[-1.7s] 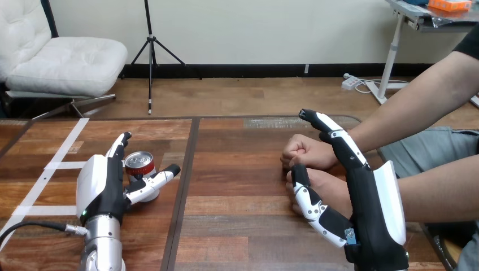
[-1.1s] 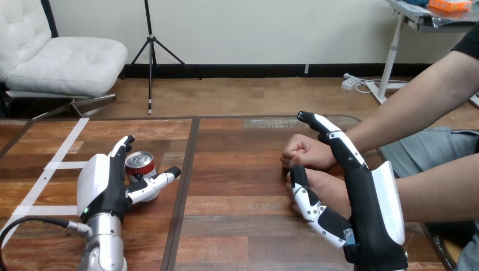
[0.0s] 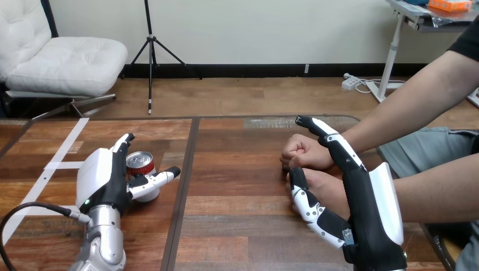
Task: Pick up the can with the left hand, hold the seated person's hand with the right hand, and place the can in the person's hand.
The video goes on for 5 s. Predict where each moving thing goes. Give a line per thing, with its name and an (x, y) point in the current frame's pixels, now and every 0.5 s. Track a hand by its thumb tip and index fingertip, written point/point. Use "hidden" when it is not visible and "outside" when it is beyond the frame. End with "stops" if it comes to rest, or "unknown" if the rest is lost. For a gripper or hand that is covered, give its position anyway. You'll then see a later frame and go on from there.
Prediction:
left robot hand: (178, 171)/(132, 135) (178, 172)/(132, 137) (178, 173)/(132, 139) (178, 175)/(134, 140) (178, 177)/(137, 142) (176, 179)/(139, 145) (176, 181)/(143, 147) (175, 182)/(144, 147) (171, 185)/(144, 148) (167, 189)/(144, 149) (166, 191)/(146, 151)
right robot hand: (296, 170)/(296, 119) (295, 172)/(295, 122) (294, 173)/(294, 125) (294, 174)/(293, 127) (294, 176)/(293, 128) (293, 178)/(292, 130) (293, 178)/(291, 130) stops

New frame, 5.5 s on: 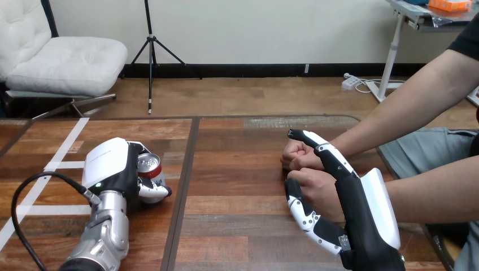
red and white drink can: (152, 178) (154, 176) (156, 173) (155, 167) (156, 162) (163, 160) (173, 159) (183, 158) (191, 159) (198, 159) (204, 159)
left robot hand: (170, 191)/(149, 153) (174, 188)/(153, 151) (176, 185)/(155, 150) (177, 178)/(158, 147) (179, 173)/(160, 143) (187, 172)/(168, 141) (197, 172)/(179, 141) (207, 173)/(191, 141) (217, 174)/(200, 141) (223, 176)/(207, 142) (230, 177)/(213, 142)
right robot hand: (290, 180)/(289, 133) (290, 180)/(289, 133) (290, 180)/(289, 133) (290, 180)/(289, 133) (290, 180)/(289, 133) (295, 184)/(294, 133) (302, 192)/(304, 133) (310, 199)/(313, 134) (330, 217)/(332, 143) (349, 231)/(347, 156) (369, 244)/(363, 169)

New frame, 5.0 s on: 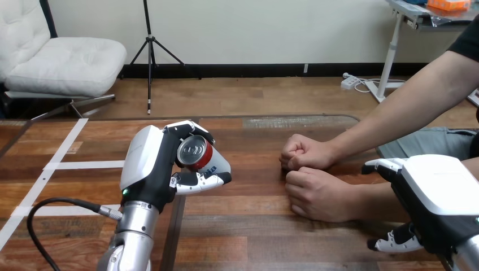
right robot hand: (369, 244)/(363, 169) (378, 238)/(365, 168) (390, 235)/(370, 168) (393, 238)/(372, 173) (394, 240)/(373, 177) (390, 239)/(369, 177) (383, 240)/(362, 183) (377, 237)/(355, 183) (373, 236)/(351, 183) (374, 235)/(352, 182) (377, 235)/(357, 180)

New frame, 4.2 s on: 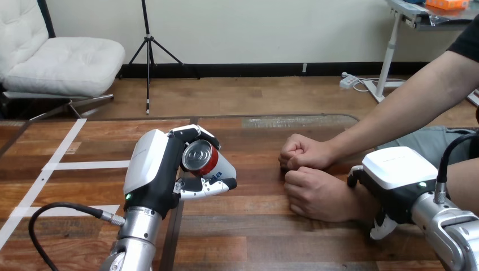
right robot hand: (372, 236)/(350, 183) (375, 235)/(354, 181) (378, 235)/(359, 179) (380, 234)/(363, 177) (380, 234)/(365, 177) (379, 234)/(365, 178) (378, 231)/(366, 180) (376, 228)/(365, 183) (375, 226)/(363, 183) (372, 225)/(361, 182) (370, 225)/(360, 182)

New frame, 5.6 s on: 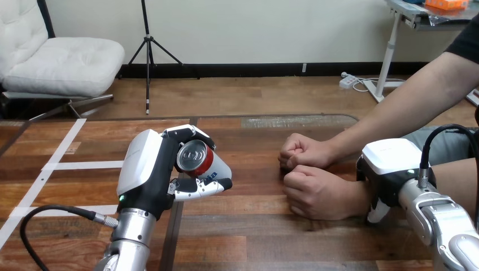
red and white drink can: (204, 164) (204, 164) (204, 164) (204, 164) (204, 164) (205, 163) (208, 159) (217, 152) (230, 143) (242, 136) (254, 138)
left robot hand: (231, 183)/(214, 147) (231, 183)/(214, 147) (231, 183)/(214, 147) (231, 183)/(214, 147) (231, 183)/(214, 147) (231, 182)/(215, 147) (235, 178)/(219, 142) (244, 171)/(228, 135) (257, 162)/(240, 125) (270, 156)/(253, 117) (282, 159)/(265, 119)
right robot hand: (369, 223)/(359, 181) (369, 222)/(359, 180) (369, 222)/(359, 180) (369, 221)/(359, 180) (368, 221)/(359, 180) (367, 220)/(359, 180) (366, 220)/(360, 179) (365, 216)/(359, 174) (363, 210)/(357, 167) (361, 204)/(355, 160) (360, 199)/(354, 153)
human hand (nearer to camera) on the right: (289, 174)/(291, 183) (288, 173)/(290, 183) (288, 172)/(290, 182) (287, 172)/(290, 182) (287, 171)/(290, 182) (287, 172)/(289, 181) (286, 172)/(288, 183) (283, 169)/(283, 181) (279, 165)/(277, 178) (277, 159)/(270, 175) (283, 150)/(260, 173)

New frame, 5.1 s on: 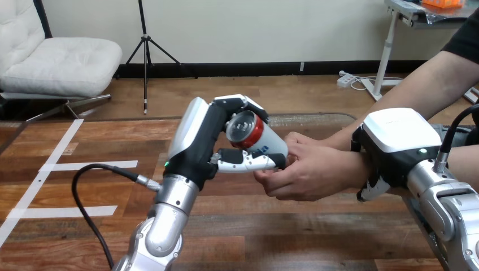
red and white drink can: (257, 138) (267, 142) (269, 143) (268, 144) (269, 144) (269, 144) (269, 143) (269, 142) (268, 140) (266, 139) (264, 139)
left robot hand: (284, 159)/(268, 120) (294, 163)/(279, 123) (297, 164)/(282, 125) (295, 165)/(281, 125) (296, 166)/(283, 126) (297, 166)/(283, 126) (297, 165)/(283, 125) (297, 164)/(284, 124) (296, 162)/(281, 121) (294, 161)/(278, 121) (292, 162)/(277, 121)
right robot hand: (359, 198)/(354, 152) (356, 192)/(351, 145) stops
human hand (nearer to camera) on the right: (284, 148)/(258, 173) (281, 138)/(256, 174) (279, 135)/(258, 173) (279, 135)/(255, 173) (280, 135)/(252, 174) (281, 133)/(254, 173) (281, 131)/(257, 172) (281, 128)/(260, 171) stops

